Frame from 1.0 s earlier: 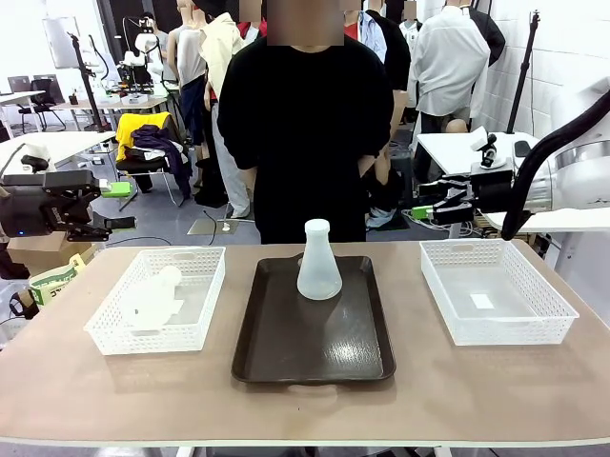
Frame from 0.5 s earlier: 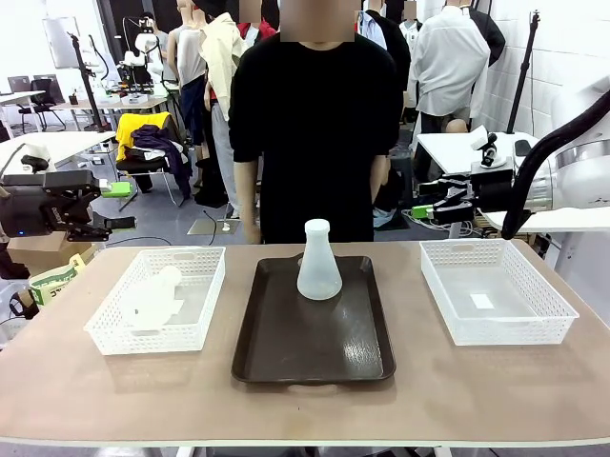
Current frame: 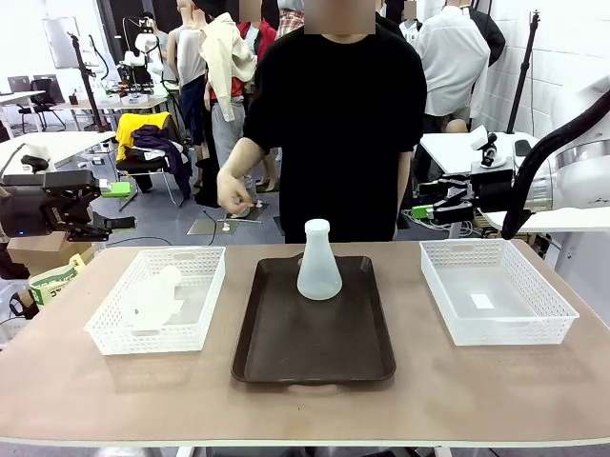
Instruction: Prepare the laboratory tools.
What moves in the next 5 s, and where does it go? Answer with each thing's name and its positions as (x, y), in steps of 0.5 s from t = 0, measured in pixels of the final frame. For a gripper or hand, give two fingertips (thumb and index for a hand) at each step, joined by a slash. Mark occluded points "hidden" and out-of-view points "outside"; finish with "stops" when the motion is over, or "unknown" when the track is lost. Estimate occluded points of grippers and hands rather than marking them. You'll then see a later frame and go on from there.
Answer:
hand on the left: (252, 203)/(246, 208) (217, 220)/(193, 235) (205, 226)/(174, 245) (208, 224)/(177, 244) (209, 223)/(177, 242) (213, 222)/(183, 241) (213, 220)/(185, 238) (213, 218)/(183, 235) (214, 216)/(187, 233) (229, 217)/(212, 229) (270, 232)/(261, 240)
robot's left gripper: (131, 192)/(137, 223) (131, 192)/(137, 223) (131, 192)/(137, 223) (131, 192)/(137, 223) (154, 199)/(149, 228) (185, 226)/(154, 246) (154, 231)/(110, 236) (158, 252)/(118, 252) (164, 262)/(128, 259) (175, 263)/(142, 260) (184, 267)/(151, 265)

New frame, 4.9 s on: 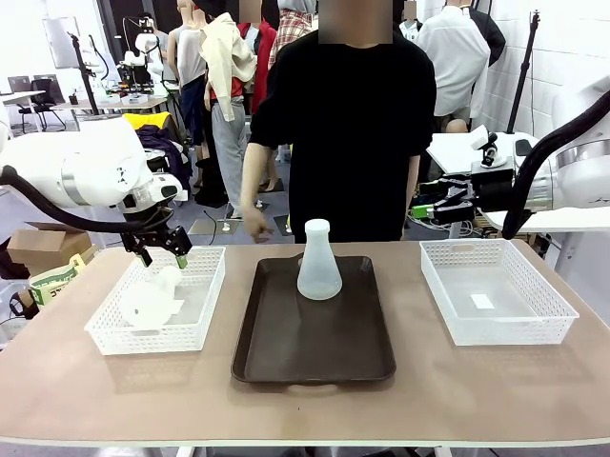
translucent plastic conical flask: (152, 299) (152, 299) (152, 299) (152, 299) (152, 298) (152, 298) (152, 298) (152, 298) (152, 298) (164, 285) (168, 265)
hand on the left: (270, 232)/(261, 240) outside outside outside outside outside outside outside outside outside (296, 241)/(292, 250)
robot's left gripper: (183, 267)/(150, 264) (185, 271)/(152, 270) (187, 277)/(154, 277) (185, 284)/(164, 284) (185, 284)/(167, 283) (186, 285)/(168, 284) (186, 285)/(168, 284) (186, 285)/(168, 284) (186, 285)/(168, 284) (201, 267)/(183, 266) (207, 249)/(188, 247)

